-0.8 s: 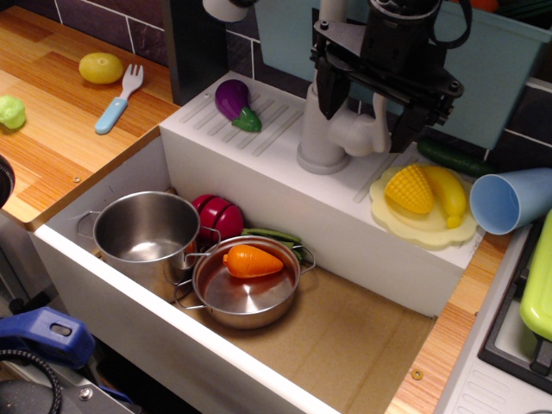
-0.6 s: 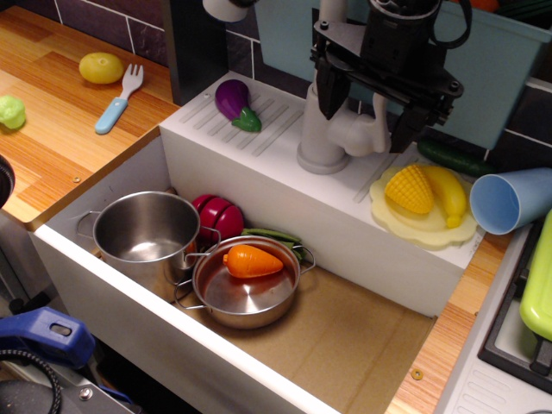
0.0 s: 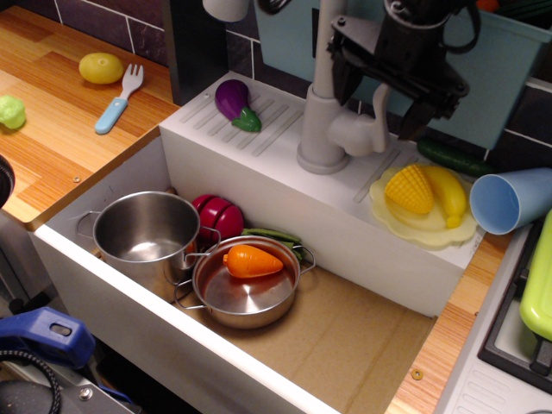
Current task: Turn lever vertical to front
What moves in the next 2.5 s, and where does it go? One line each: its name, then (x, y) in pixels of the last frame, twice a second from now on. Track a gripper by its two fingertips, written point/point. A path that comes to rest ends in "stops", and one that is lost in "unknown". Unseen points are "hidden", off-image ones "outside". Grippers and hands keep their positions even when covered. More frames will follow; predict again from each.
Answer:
gray faucet lever: (361, 129) (361, 129) (361, 129) (359, 133) (356, 140) (354, 149)
black robot gripper: (341, 105)/(404, 140) (361, 91)/(416, 120) (367, 100)/(390, 110) (352, 125)/(374, 133) (339, 153)/(361, 159) (332, 182)/(353, 188)

